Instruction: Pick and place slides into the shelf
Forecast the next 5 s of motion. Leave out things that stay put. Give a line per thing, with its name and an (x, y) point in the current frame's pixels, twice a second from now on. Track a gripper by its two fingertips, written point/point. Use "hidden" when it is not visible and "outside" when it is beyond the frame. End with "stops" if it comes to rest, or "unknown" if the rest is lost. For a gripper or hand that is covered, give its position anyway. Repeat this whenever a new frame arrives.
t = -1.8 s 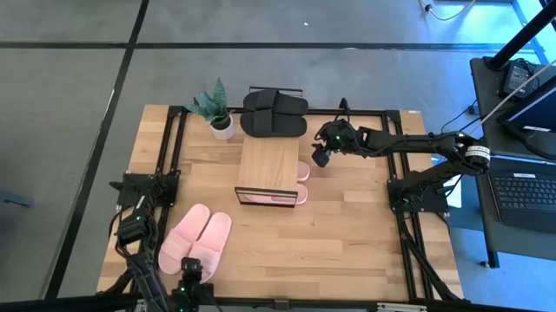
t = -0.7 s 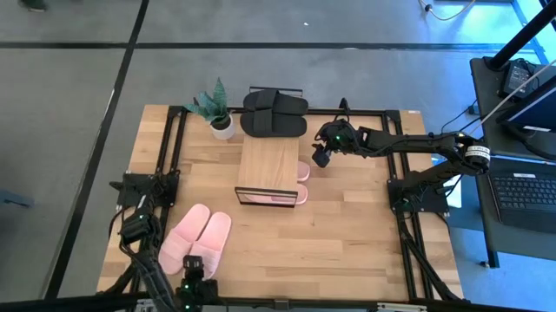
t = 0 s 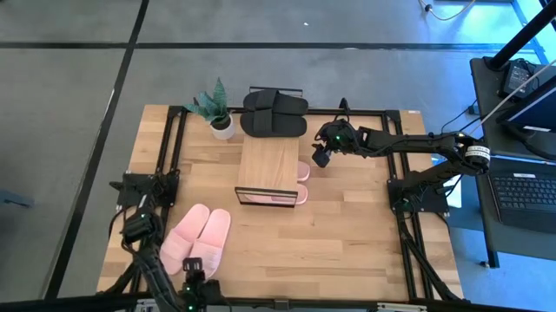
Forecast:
robot's left gripper: (203, 272)/(204, 275) (206, 273)/(206, 274) (206, 273)/(206, 273) (203, 270)/(204, 278) (206, 282)/(205, 295) (204, 269)/(204, 281) (204, 262)/(204, 273) (205, 262)/(204, 273) (209, 261)/(209, 271) (211, 257)/(210, 267) (211, 248)/(210, 258)

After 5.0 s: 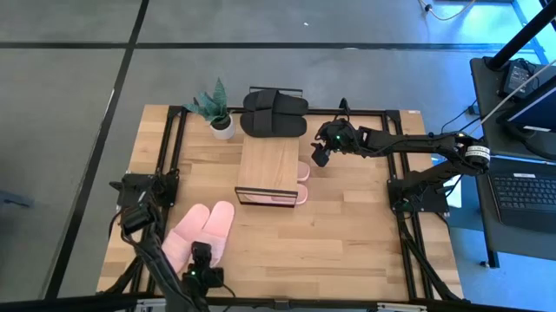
pink slide sandal: (213, 237) (213, 233) (213, 233) (214, 232) (214, 231) (223, 247) (240, 260) (259, 263) (272, 234) (276, 218) (277, 214)
robot's left gripper: (211, 248)/(210, 258) (210, 241)/(209, 250) (211, 241)/(209, 250) (212, 241)/(211, 248) (212, 244)/(212, 244) (217, 257)/(217, 257) (231, 274)/(231, 275) (244, 268)/(244, 268) (263, 239)/(263, 239) (270, 224)/(270, 224) (271, 221)/(271, 221)
robot's right gripper: (312, 144)/(319, 135) (312, 144)/(319, 135) (312, 144)/(319, 135) (313, 144)/(319, 135) (313, 144)/(319, 135) (309, 150)/(315, 142) (305, 169)/(309, 164) (309, 181)/(310, 178) (311, 177)/(309, 173) (311, 191)/(307, 186) (308, 191)/(305, 186)

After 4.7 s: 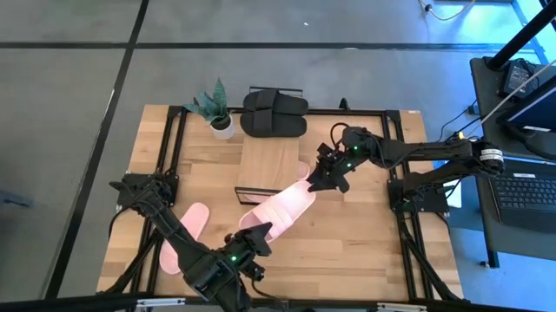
pink slide sandal: (277, 214) (277, 214) (277, 215) (277, 214) (283, 205) (293, 173) (303, 134) (316, 124) (328, 114) (336, 119) (333, 114)
robot's left gripper: (271, 222)/(271, 222) (271, 220)/(271, 220) (272, 220)/(271, 220) (272, 226)/(268, 228) (263, 235)/(258, 239) (244, 232)/(244, 246) (236, 207)/(240, 219) (220, 191)/(225, 201) (230, 203)/(229, 213) (223, 193)/(219, 205) (219, 194)/(215, 206)
robot's right gripper: (309, 191)/(305, 186) (308, 190)/(306, 187) (308, 190)/(307, 189) (306, 189)/(306, 188) (309, 177)/(308, 177) (319, 148)/(319, 147) (336, 122)/(336, 121) (347, 115)/(347, 114) (360, 111)/(360, 111) (368, 122)/(368, 122) (364, 114)/(364, 114)

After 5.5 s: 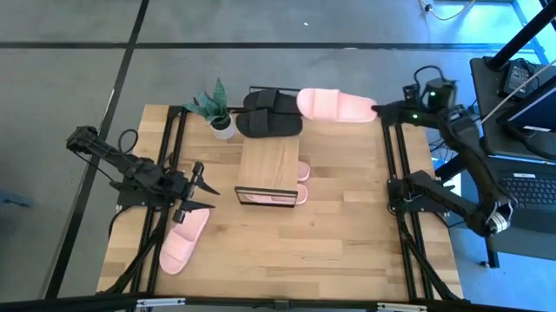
pink slide sandal: (338, 107) (361, 130) (337, 140) (327, 140) (313, 141) (300, 142) (282, 144) (279, 144) (275, 144) stops
robot's right gripper: (372, 108)/(372, 108) (394, 130)/(395, 130) (366, 139)/(366, 139) (353, 143)/(354, 143) (341, 142)/(341, 142) (327, 141)/(327, 141) (310, 144)/(310, 143) (305, 141)/(305, 141) (306, 136)/(306, 136) (303, 139)/(303, 139) (301, 140)/(303, 139)

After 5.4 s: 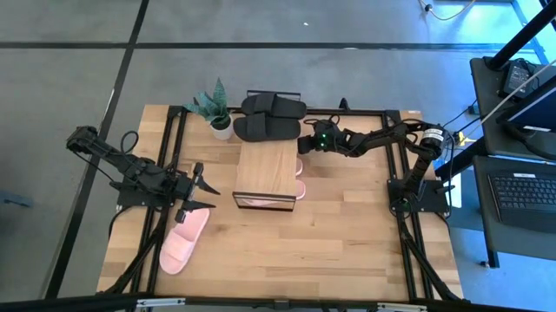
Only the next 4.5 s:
robot's left gripper: (220, 195)/(217, 206) (220, 195)/(217, 206) (220, 195)/(217, 206) (220, 195)/(217, 206) (220, 195)/(217, 206) (220, 195)/(217, 206) (220, 195)/(217, 206) (223, 176)/(223, 186) (224, 161)/(227, 170) (217, 135)/(224, 141)
robot's right gripper: (300, 141)/(304, 140) (300, 139)/(304, 137) (307, 144)/(310, 140) (309, 141)/(312, 137) (307, 141)/(310, 138) (304, 142)/(307, 138) (306, 137)/(309, 134) (320, 125)/(324, 121) (314, 119)/(317, 115) (311, 123)/(314, 119)

